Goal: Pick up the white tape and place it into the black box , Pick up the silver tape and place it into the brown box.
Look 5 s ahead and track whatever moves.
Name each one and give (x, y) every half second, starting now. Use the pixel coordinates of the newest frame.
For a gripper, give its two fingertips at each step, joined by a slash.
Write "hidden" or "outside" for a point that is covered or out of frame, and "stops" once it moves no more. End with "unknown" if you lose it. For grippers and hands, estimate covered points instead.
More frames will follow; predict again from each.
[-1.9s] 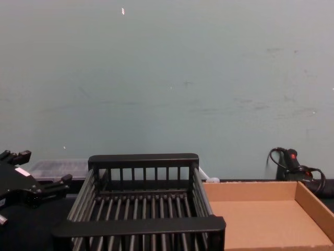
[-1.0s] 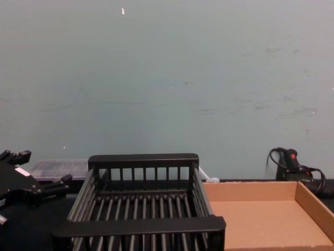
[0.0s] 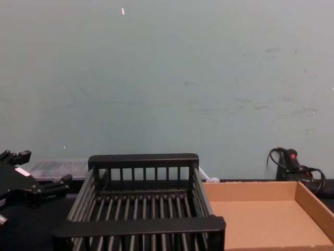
silver tape roll: hidden hidden hidden hidden hidden (317, 207) (307, 204) (306, 204) (306, 230) stops
right gripper: outside outside outside outside outside (323, 194)/(327, 190) (311, 192)/(316, 188) (311, 192)/(315, 187) (302, 195)/(333, 182) (297, 198)/(331, 181) (299, 194)/(333, 177)

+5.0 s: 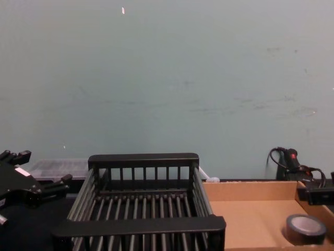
right gripper: (299, 194)/(333, 177) (305, 216)/(333, 196) (309, 232)/(333, 213) outside outside outside outside outside outside outside outside

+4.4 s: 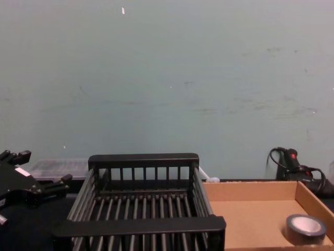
white tape roll: hidden hidden hidden hidden hidden hidden hidden hidden (288, 238) (267, 211) (233, 188)
right gripper: outside outside outside outside outside outside outside (309, 243)/(314, 238) (293, 219)/(298, 213) (273, 191)/(278, 186) (240, 170)/(245, 165)

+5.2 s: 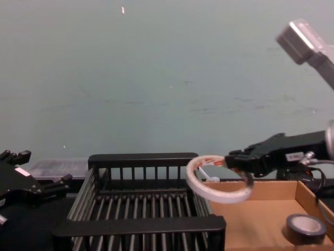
white tape roll: (220, 179) (204, 177) (189, 175) (176, 177) (172, 196) (169, 214) (169, 218) stops
right gripper: (226, 162)/(232, 156) (211, 159)/(217, 153) (196, 156)/(202, 149) (183, 154)/(190, 146) (178, 159)/(194, 143) (174, 163)/(198, 141) (200, 158)/(229, 134) (244, 148)/(280, 125) (262, 160)/(299, 137) (274, 177)/(311, 155) (278, 183)/(316, 161)

